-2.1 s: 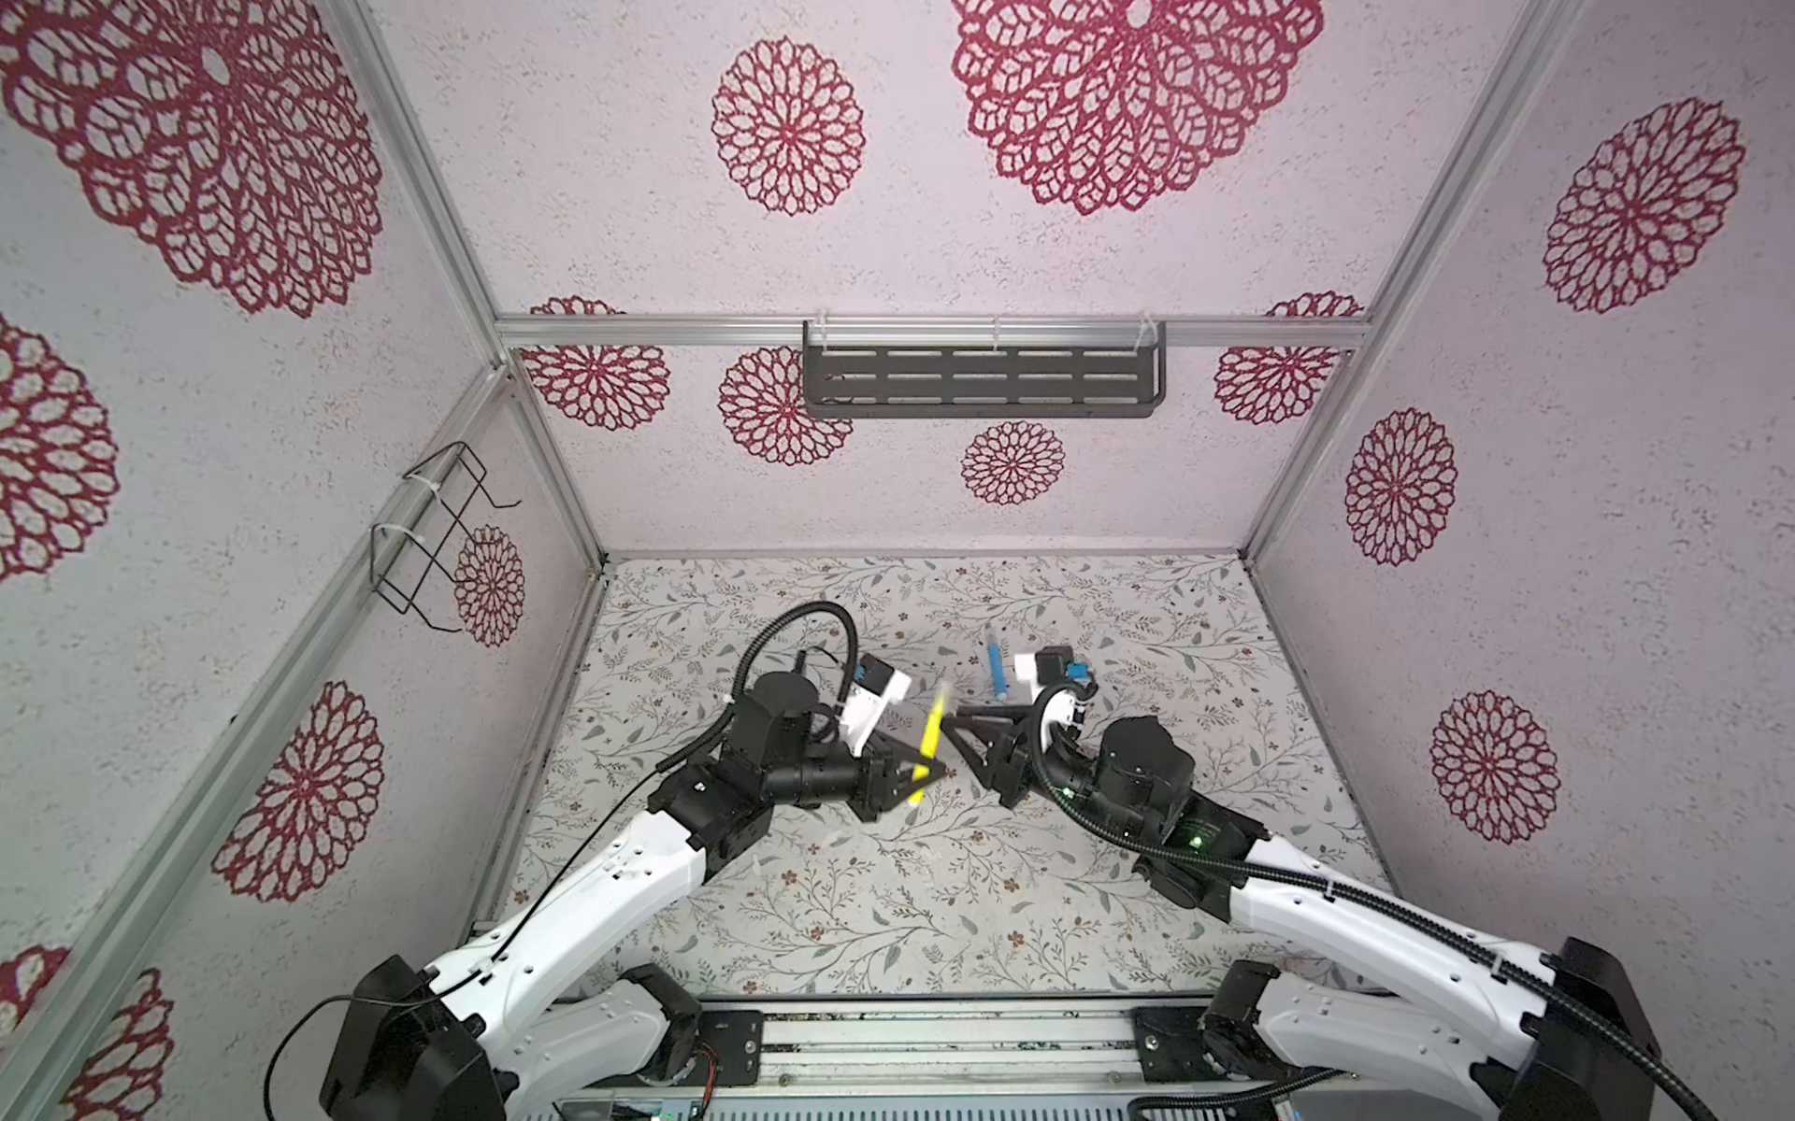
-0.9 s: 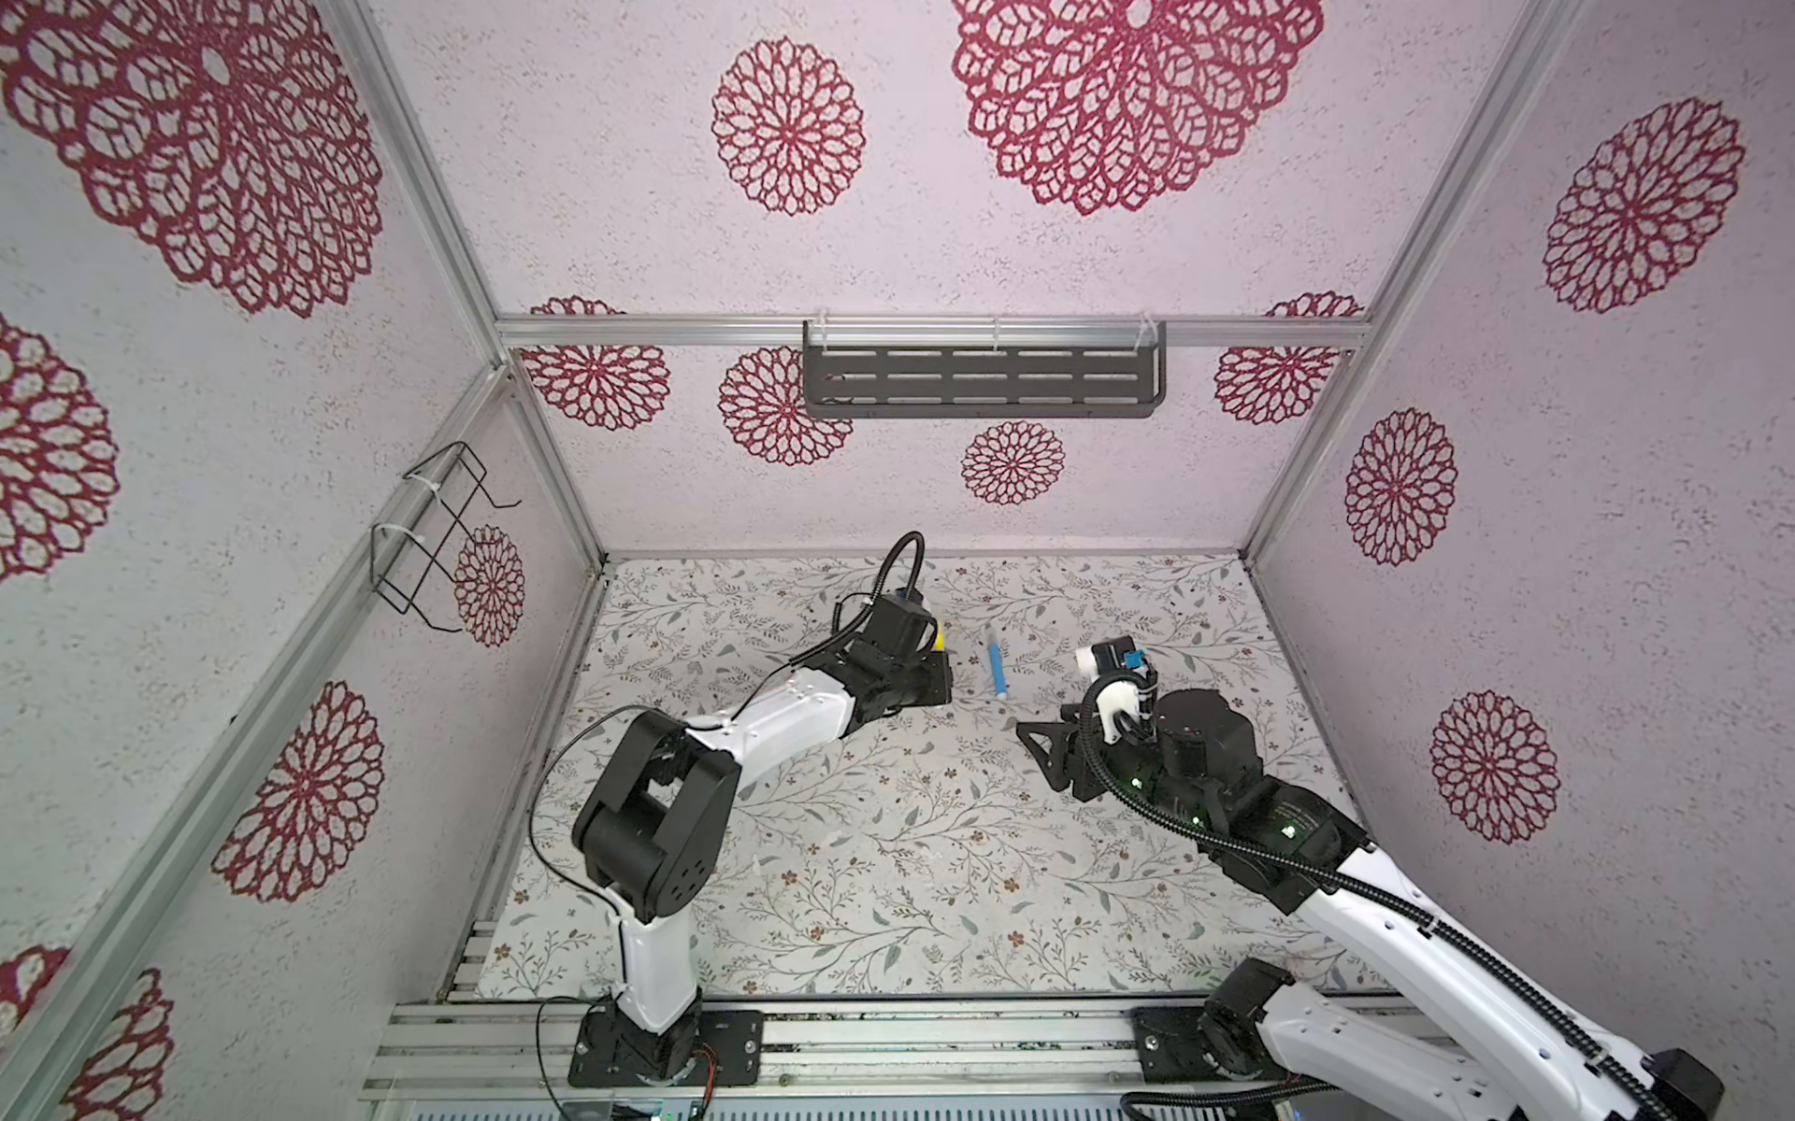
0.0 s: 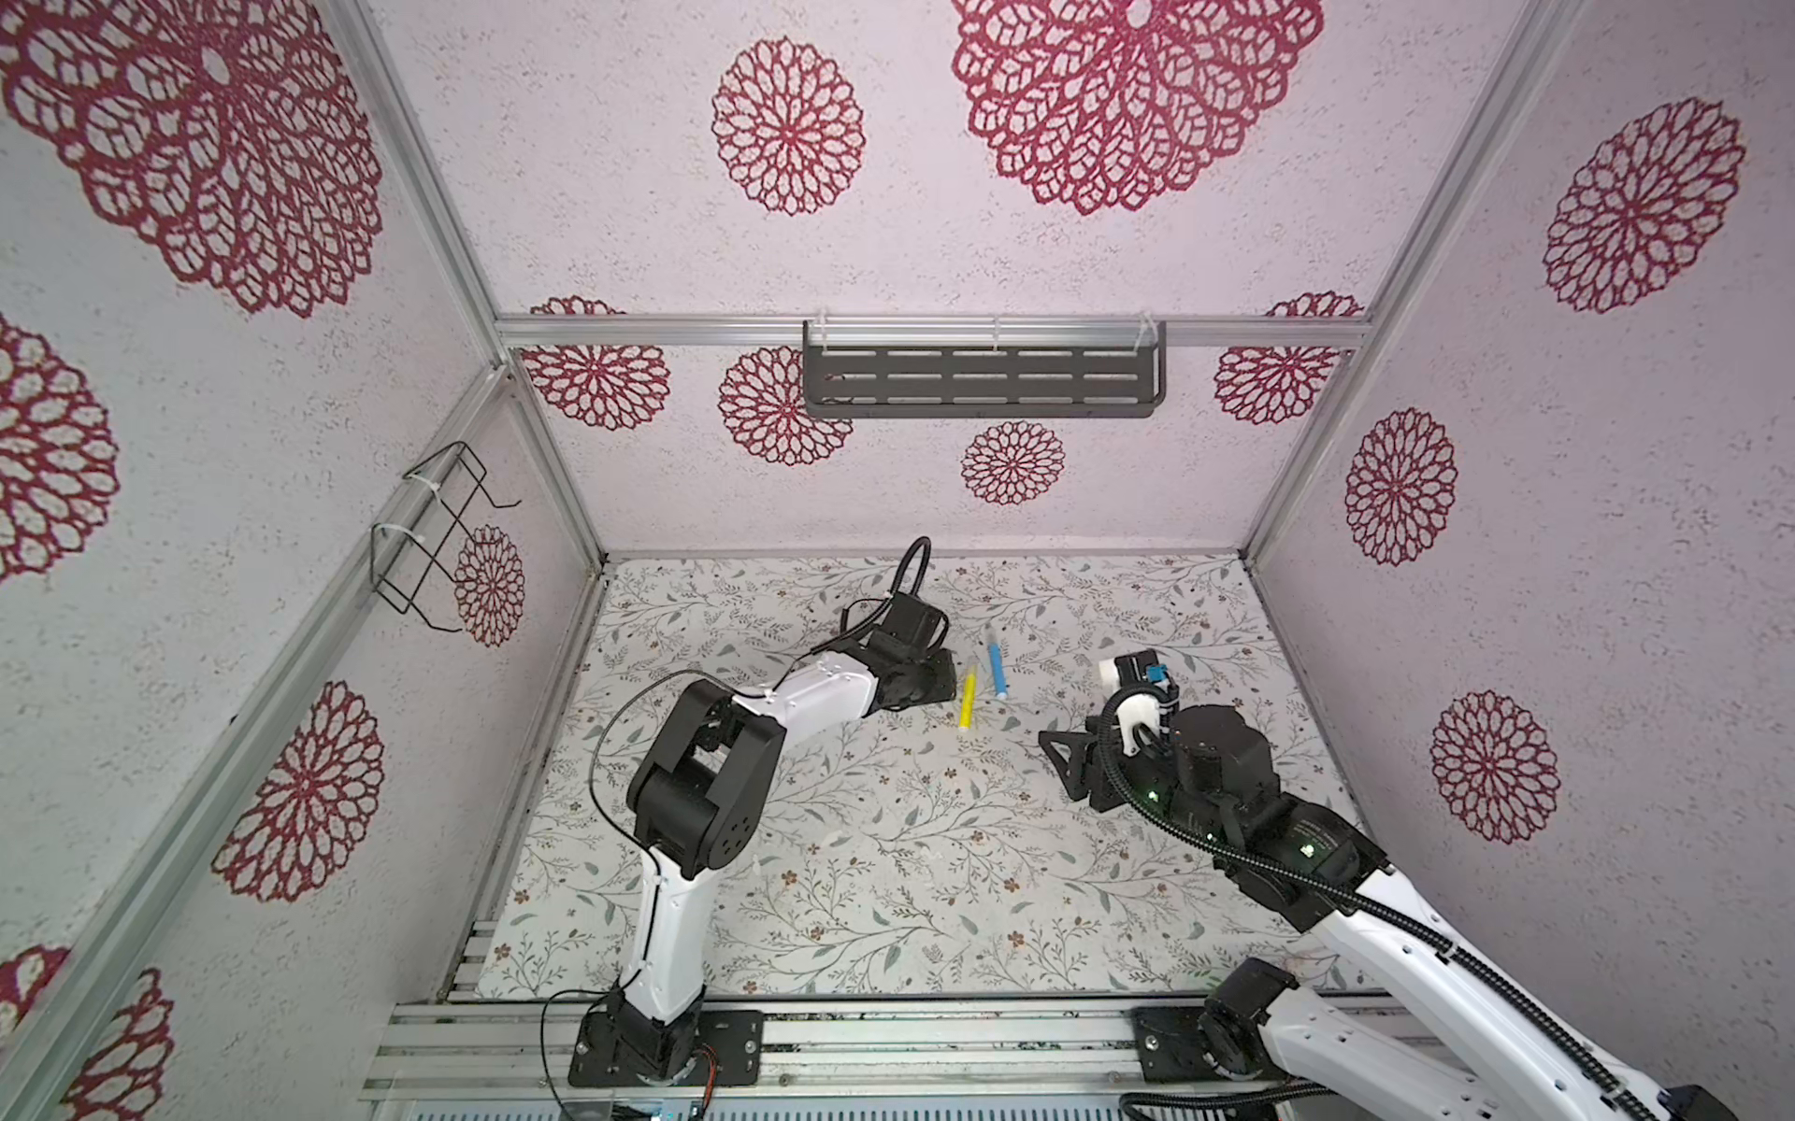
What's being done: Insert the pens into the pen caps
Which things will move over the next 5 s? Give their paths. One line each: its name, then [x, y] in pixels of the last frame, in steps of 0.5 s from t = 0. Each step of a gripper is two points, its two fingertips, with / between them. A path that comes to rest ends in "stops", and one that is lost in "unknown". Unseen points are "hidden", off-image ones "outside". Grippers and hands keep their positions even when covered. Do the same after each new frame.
robot's left gripper: [929, 682]/[953, 678] [826, 658]/[863, 648] [756, 711]/[792, 698] [731, 725]/[766, 710] stops

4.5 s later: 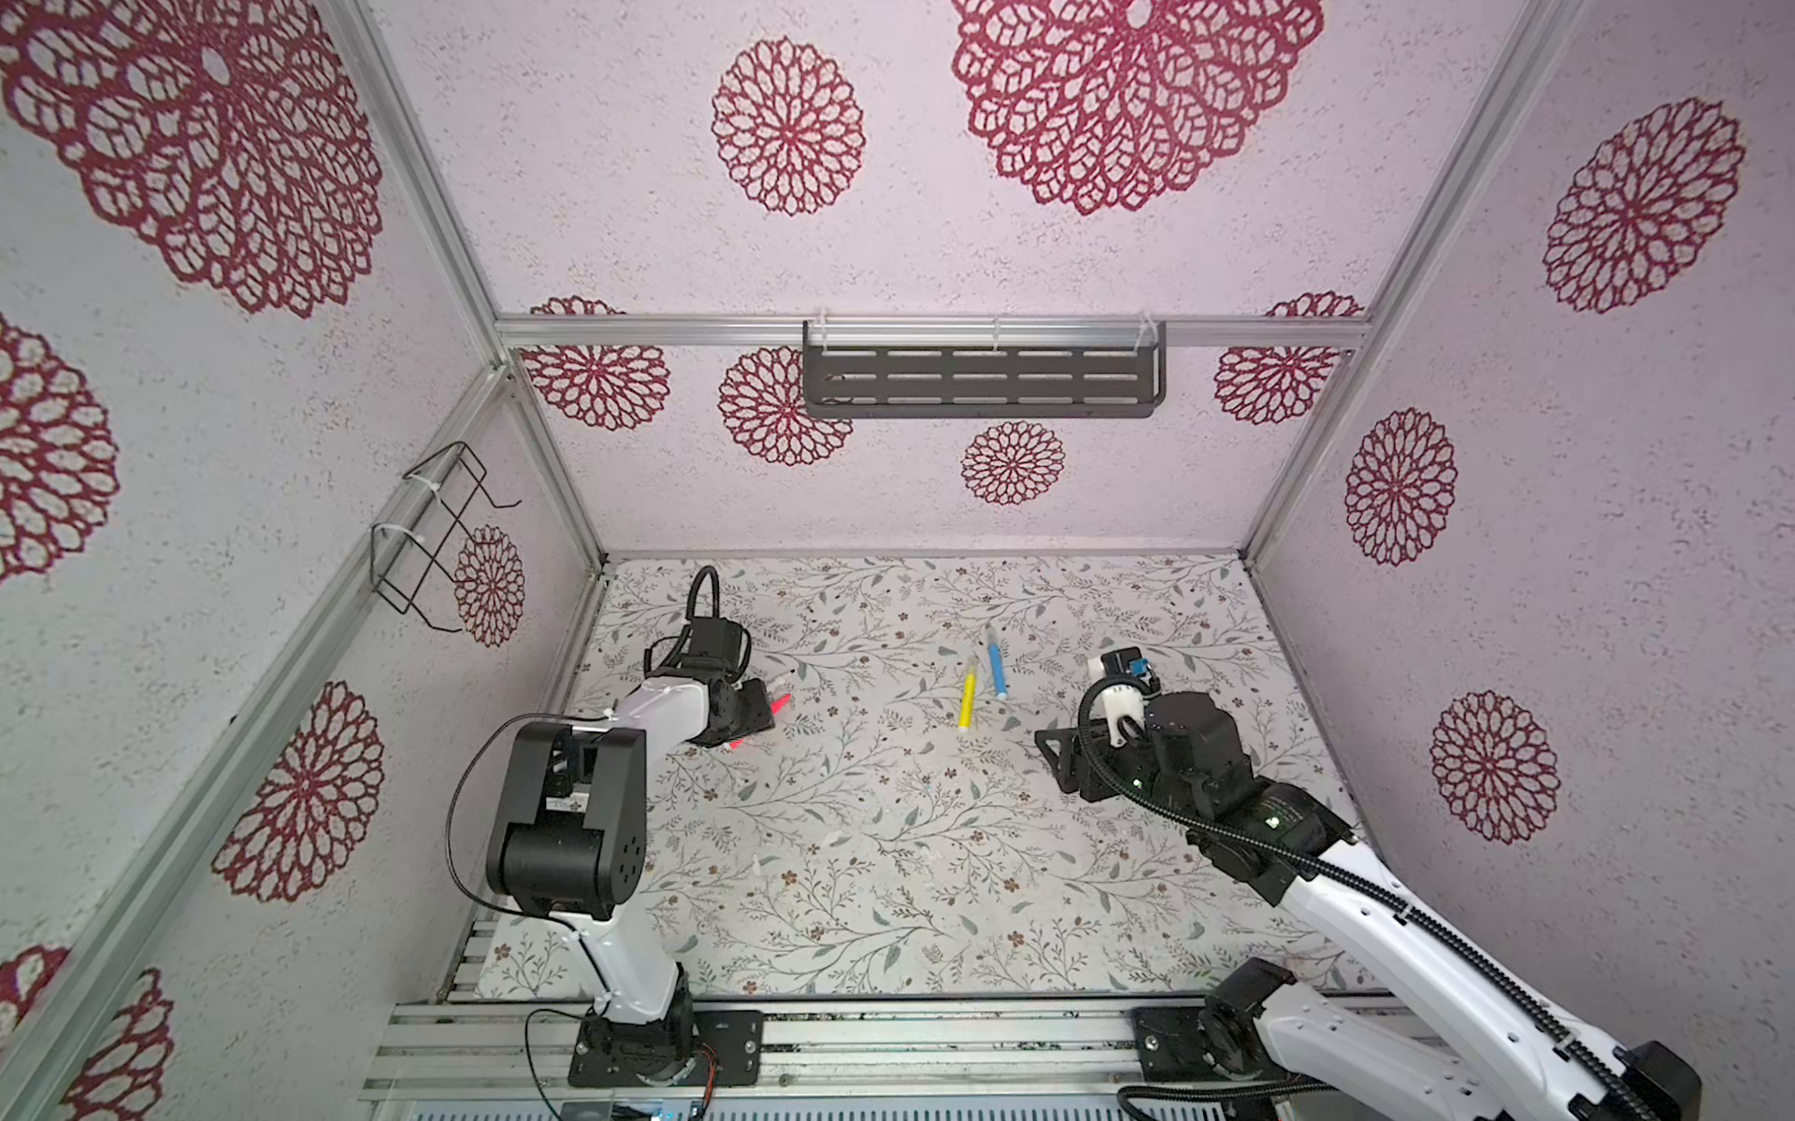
pink highlighter pen: [766, 717] [769, 722] [771, 726] [782, 723] [799, 726] [844, 726] [886, 717] [920, 720] [943, 723] [957, 726] [962, 731]
robot's left gripper: [730, 726]/[764, 715] [735, 730]/[769, 719] [763, 736]/[795, 728] [776, 734]/[800, 729] [794, 735]/[804, 733] [841, 738]/[850, 737] [881, 732]/[890, 733] [916, 732]/[924, 734] [943, 737]/[951, 740] [953, 740]/[960, 743] [957, 747]/[965, 750]
robot's right gripper: [1038, 737]/[1084, 726] [1039, 736]/[1085, 726] [1040, 735]/[1086, 724] [1042, 734]/[1088, 724] [1046, 737]/[1092, 727] [1039, 741]/[1085, 733] [993, 759]/[1028, 746] [967, 750]/[997, 740] [950, 729]/[974, 723] [946, 719]/[960, 716] [950, 719]/[955, 718]

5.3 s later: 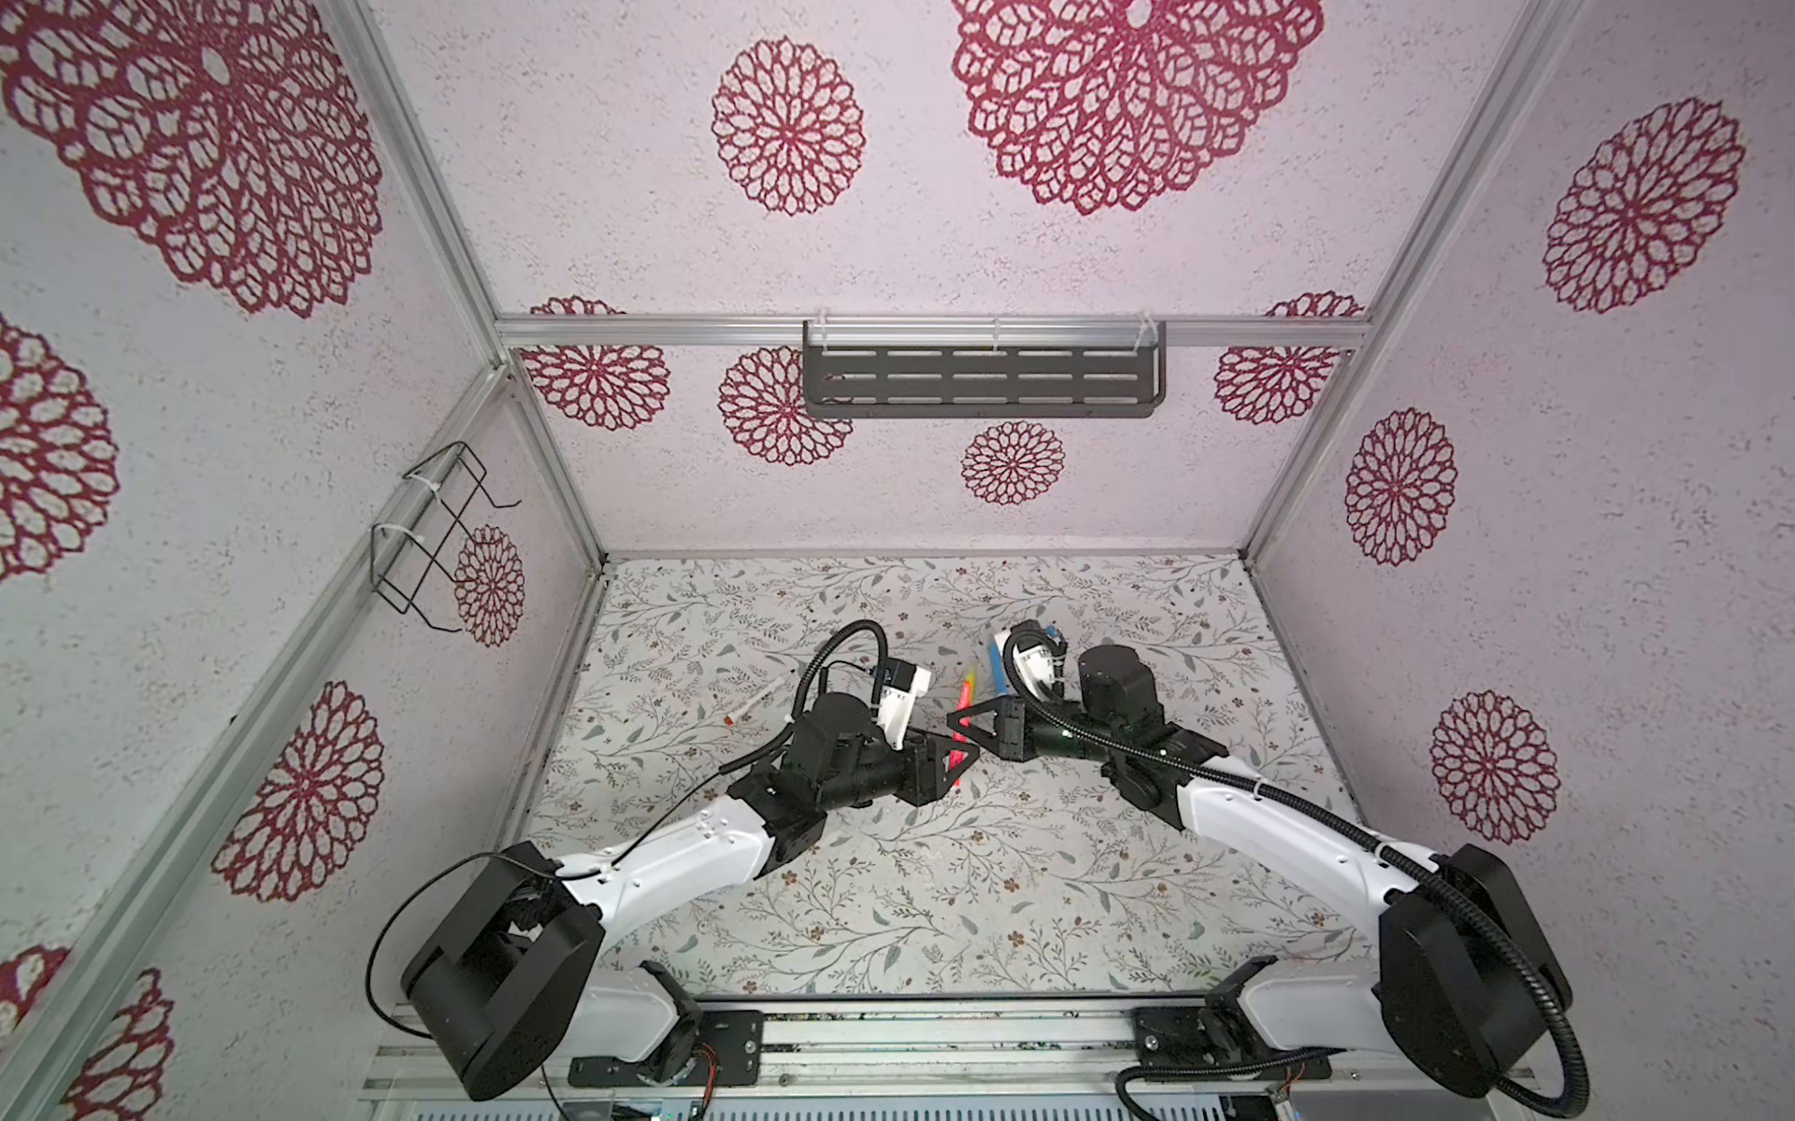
pink highlighter pen: [962, 731] [962, 728] [958, 725] [940, 725] [927, 731] stops
clear pen cap: hidden hidden hidden hidden [1102, 748] [1102, 748] [1102, 748] [1102, 748] [1102, 748] [1102, 748] [1078, 709]
robot's left gripper: [956, 746]/[979, 755] [966, 756]/[979, 761] [967, 754]/[975, 758] [946, 750]/[955, 752] [938, 757]/[947, 760] stops
robot's right gripper: [950, 719]/[955, 718] [951, 714]/[955, 713] [954, 711]/[966, 709] [1030, 681]/[1065, 683] [1106, 709]/[1147, 713] [1112, 724]/[1148, 725] [1115, 738]/[1149, 739] [1112, 741]/[1139, 742] [1114, 745]/[1136, 745] [1120, 743]/[1129, 743] [1079, 708]/[1087, 709]

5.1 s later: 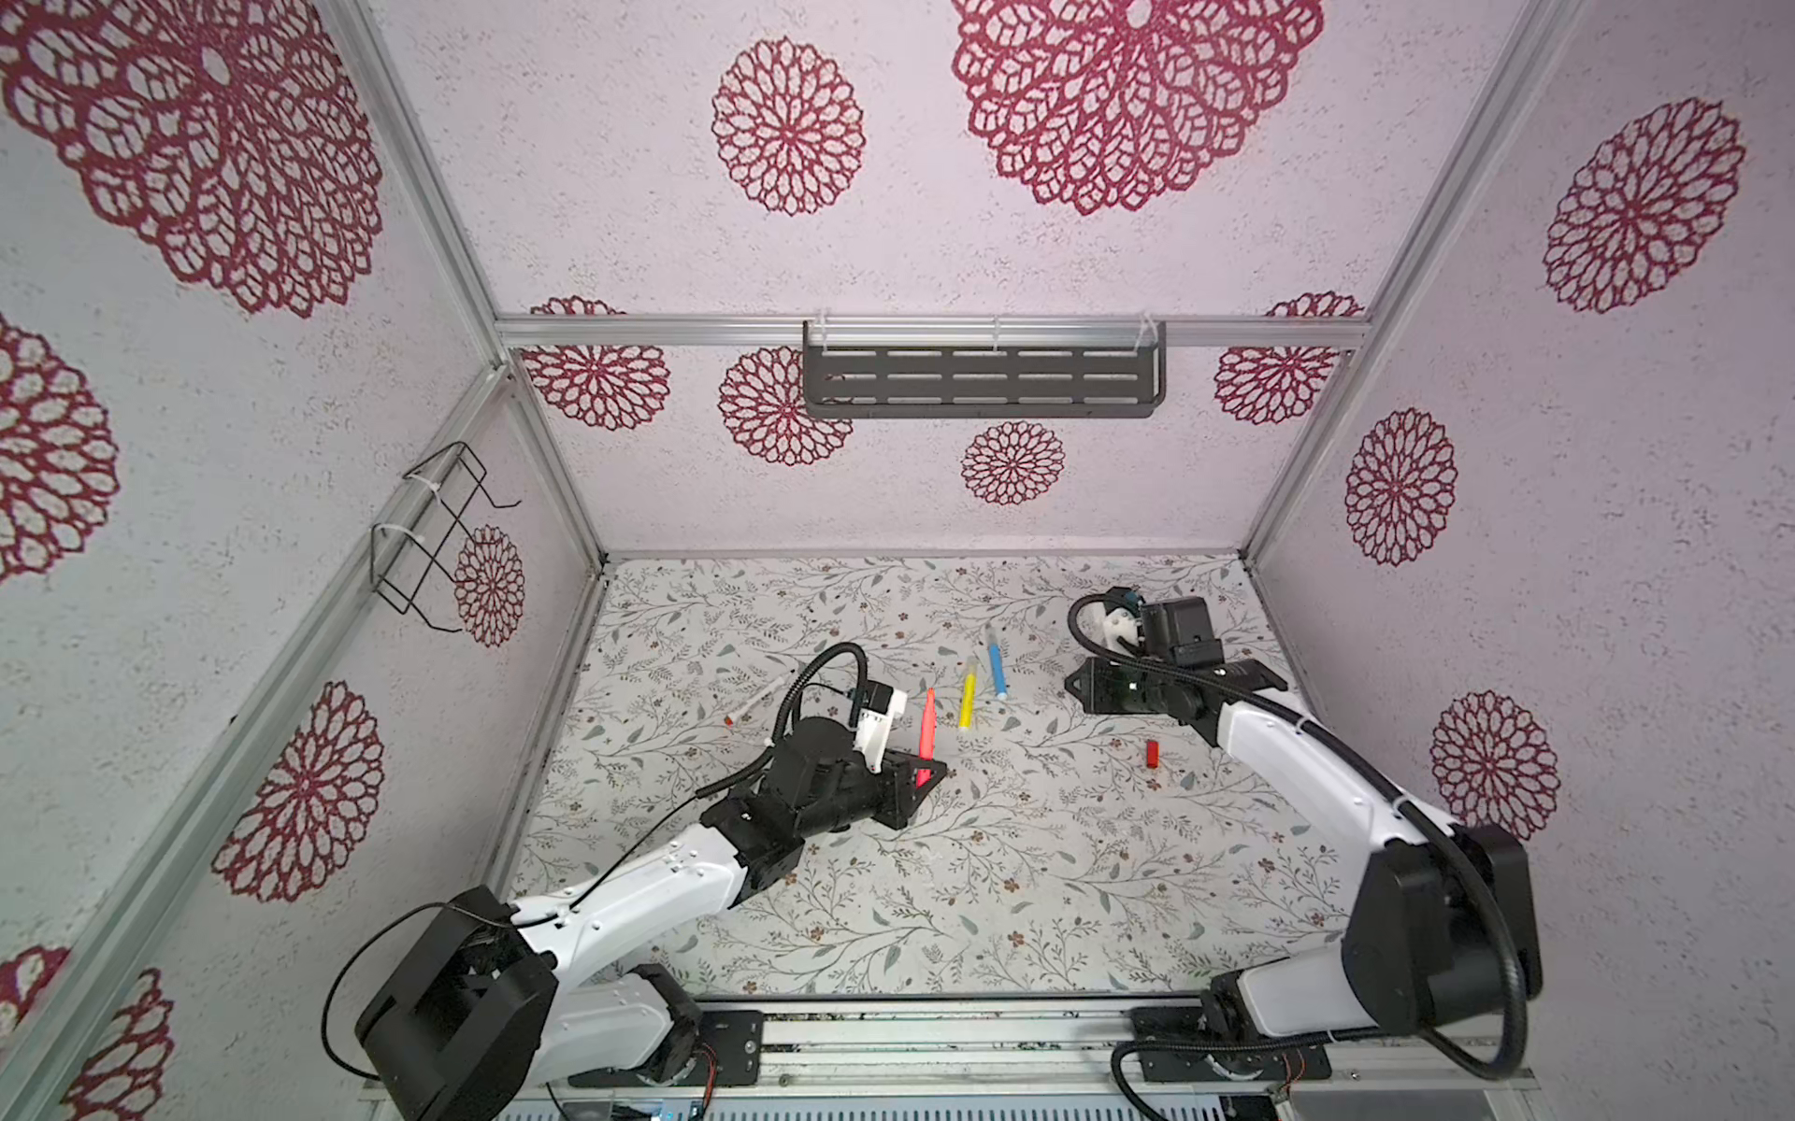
pink highlighter pen: [926, 737] [993, 743] [1010, 731] [1018, 720] stops
clear pen cap: [1066, 689] [1052, 647] [1035, 647] [1024, 656] [1021, 655] [1019, 653] [1016, 650] [1015, 649] [1015, 655] stops
robot's left gripper: [937, 768]/[946, 772] [1002, 775]/[1010, 779] [1022, 764]/[1029, 769] stops
robot's right gripper: [1070, 684]/[1079, 685] [1052, 641]/[1058, 641] [1037, 641]/[1041, 640] [1025, 649]/[1029, 646] [1020, 654]/[1023, 651] [1019, 653]/[1022, 651] [1018, 638]/[1021, 635] [1016, 639]/[1020, 637] [1017, 650]/[1020, 648] [1015, 667]/[1018, 664] [1015, 678]/[1017, 675]

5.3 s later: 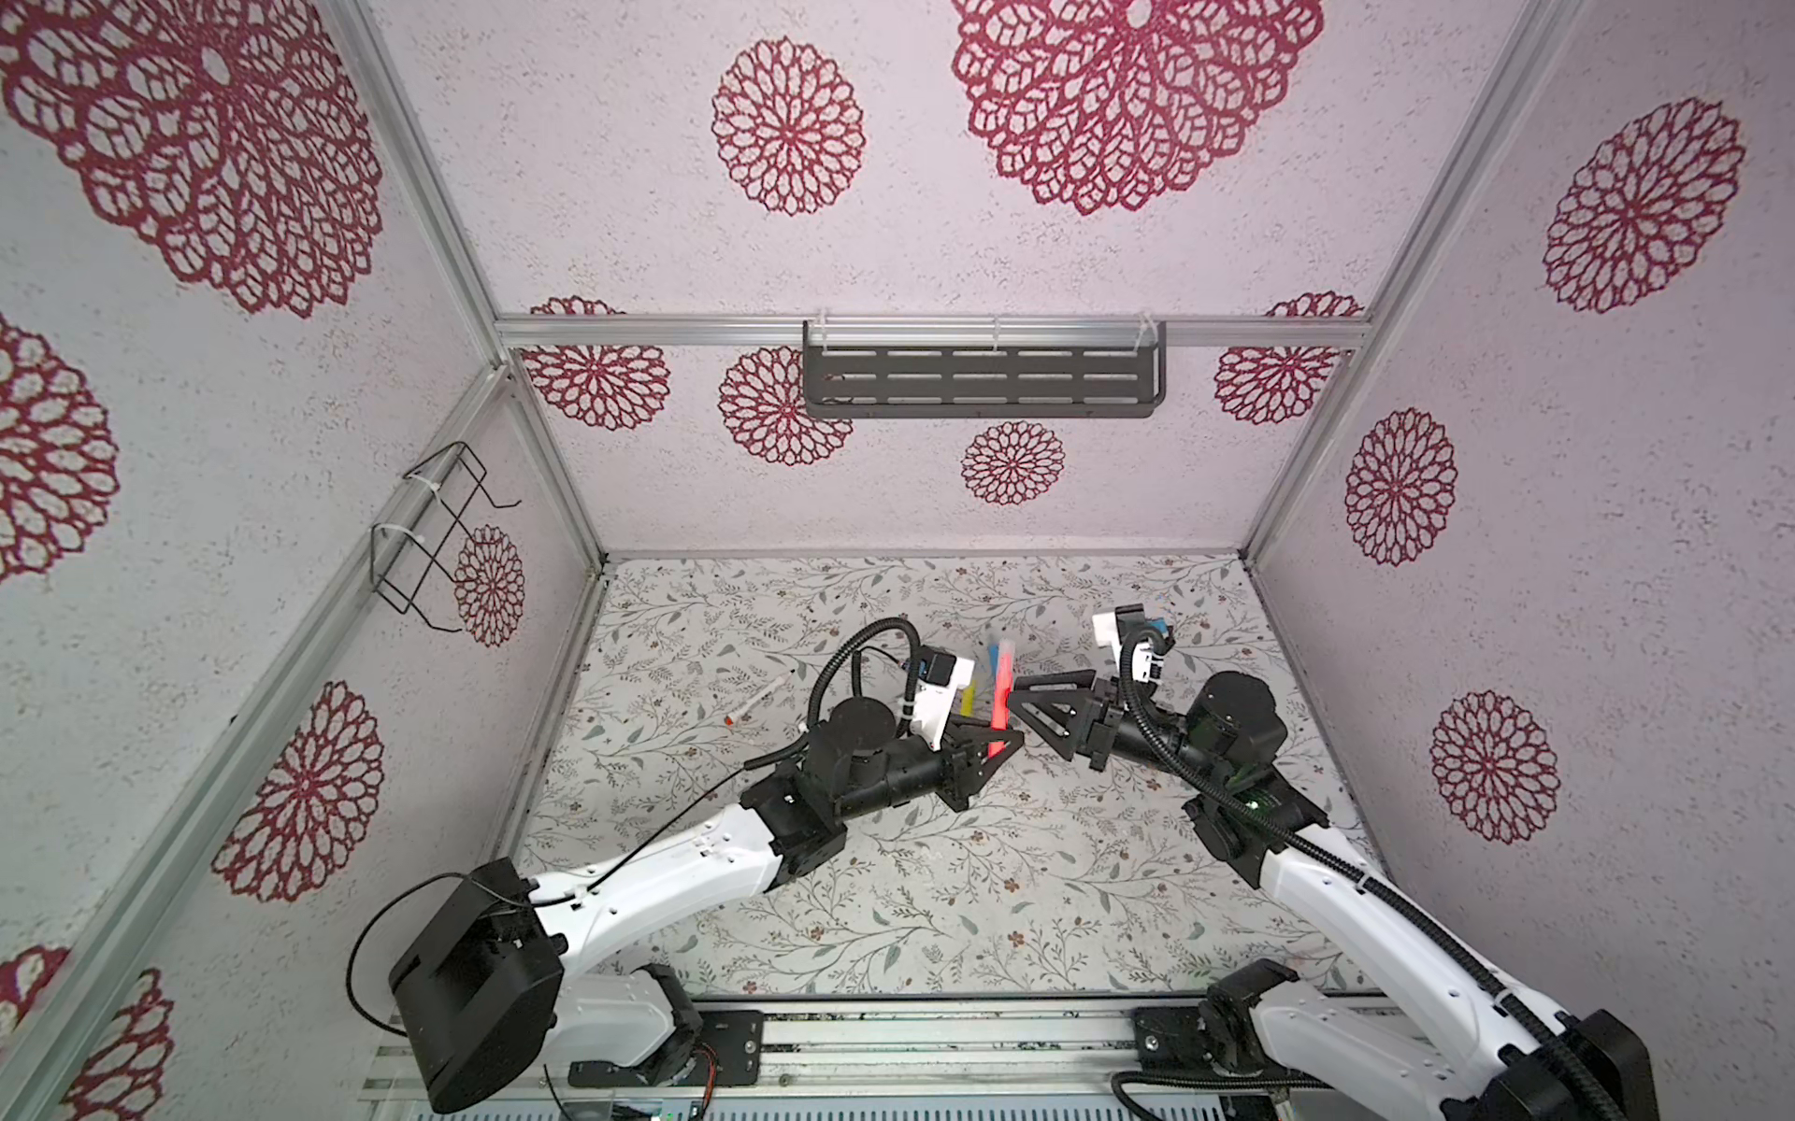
pink highlighter pen: [1001, 706] [990, 709] [980, 712] [982, 719] [984, 728] [984, 735] [982, 743] [968, 756] [941, 766] [921, 772] [910, 776]
clear pen cap: [1007, 656] [995, 657] [982, 658] [988, 667] [990, 683] [992, 690] [990, 697] [973, 708] [947, 719] [930, 724] [921, 730]
robot's left gripper: [1014, 734]/[1022, 740] [995, 727]/[1004, 733] [989, 736]/[998, 742] [991, 743]/[1001, 750] [994, 750]/[1004, 757] [997, 750]/[1007, 757] [992, 759]/[1001, 766] [977, 768]/[986, 774] [946, 779]/[954, 784] [923, 786]/[931, 791] [906, 789]/[914, 793]
robot's right gripper: [1009, 698]/[1016, 684] [1017, 676]/[1030, 657] [999, 632]/[1017, 616] [980, 645]/[996, 628] [969, 662]/[981, 650] [973, 663]/[977, 658] [971, 677]/[976, 672] [954, 691]/[960, 686] [929, 704]/[935, 699] [906, 714]/[912, 710] [891, 720]/[897, 716]

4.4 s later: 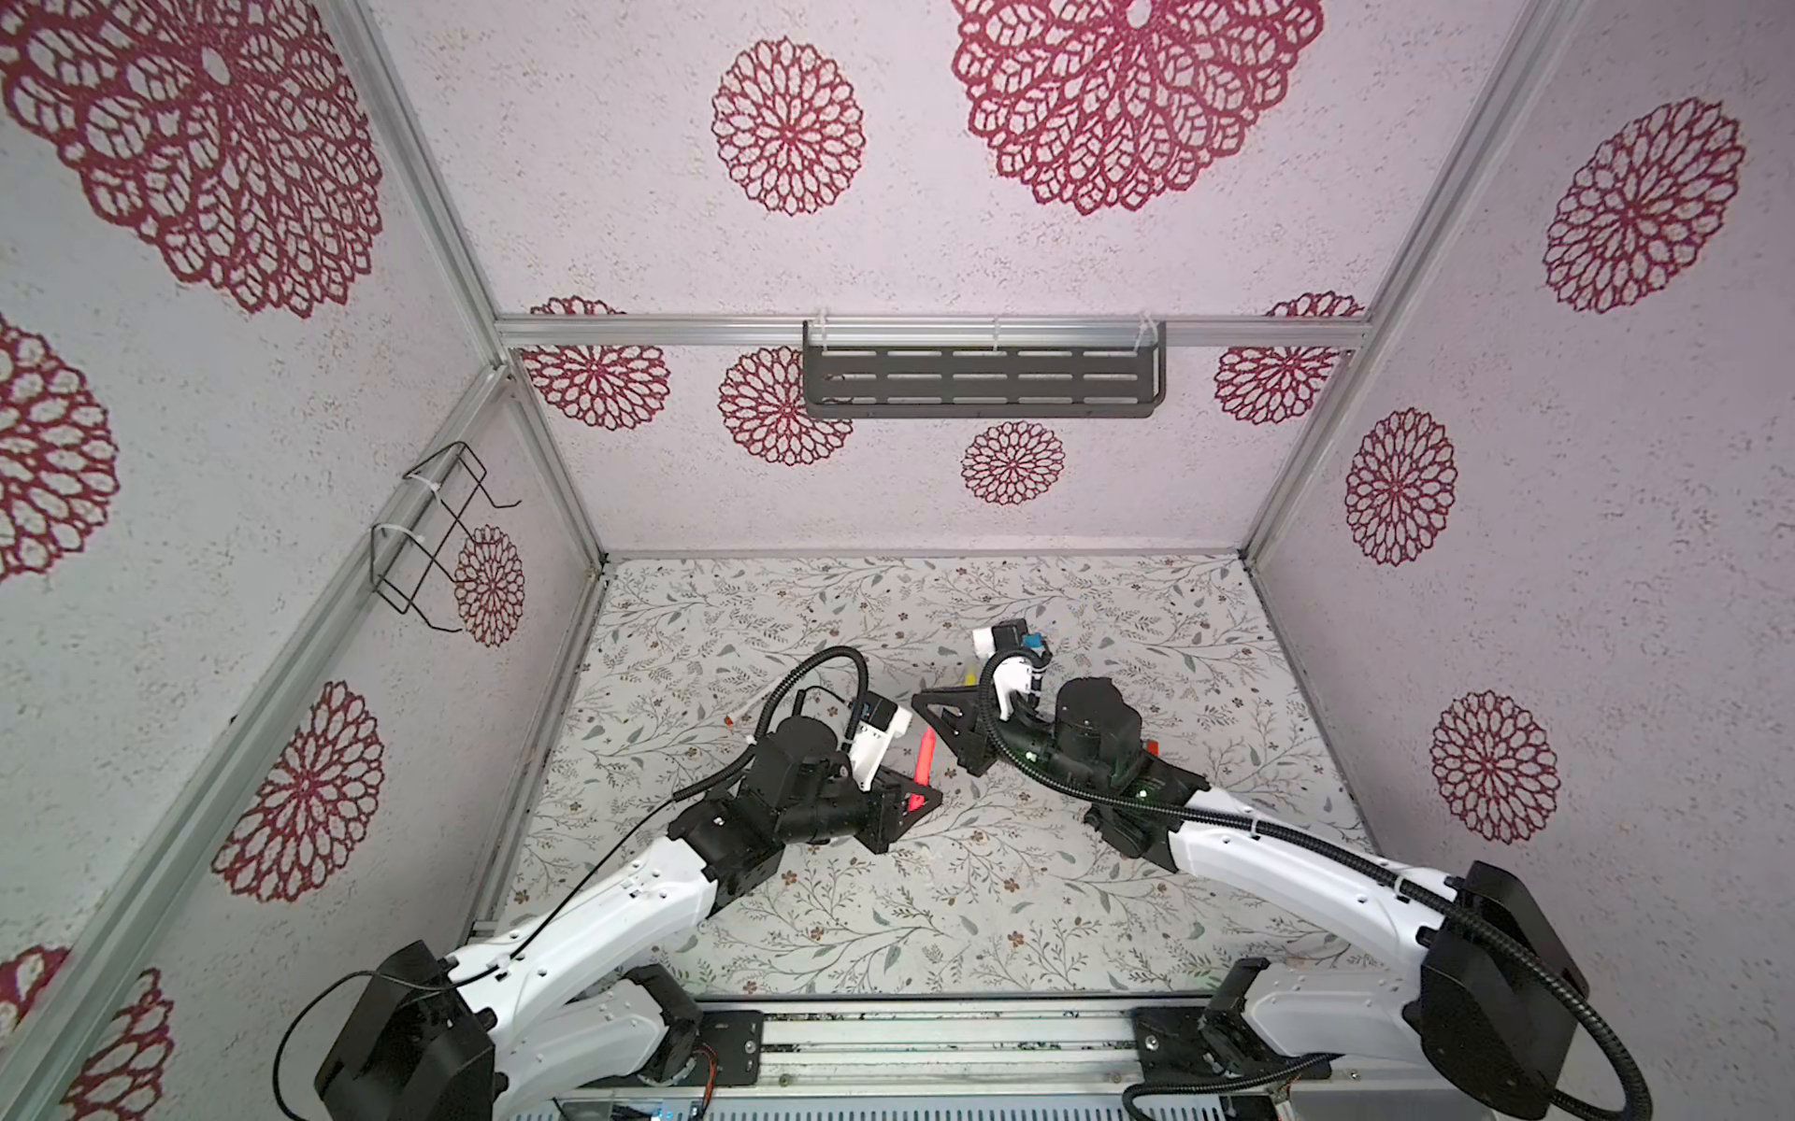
pink highlighter pen: [923, 771] [912, 775] [902, 780] [886, 759] [866, 720] [847, 681] [848, 673] [850, 664] [881, 611] [900, 638] [919, 664]
clear pen cap: [931, 723] [923, 729] [915, 735] [895, 714] [868, 675] [841, 636] [844, 629] [847, 622] [881, 569] [902, 601] [924, 633]
robot's left gripper: [928, 785]/[937, 789] [908, 787]/[916, 792] [901, 788]/[908, 793] [901, 781]/[908, 785] [906, 769]/[912, 774] [863, 698]/[871, 701] [853, 698]/[862, 701] [863, 687]/[872, 688] [891, 635]/[901, 636] [917, 633]/[926, 634] [927, 671]/[937, 670]
robot's right gripper: [912, 712]/[918, 708] [892, 718]/[898, 714] [893, 724]/[898, 720] [892, 720]/[899, 715] [889, 706]/[895, 700] [912, 746]/[926, 719] [946, 734]/[960, 704] [973, 733]/[997, 710] [1001, 726]/[1033, 707] [1018, 739]/[1052, 721] [1026, 740]/[1061, 722]

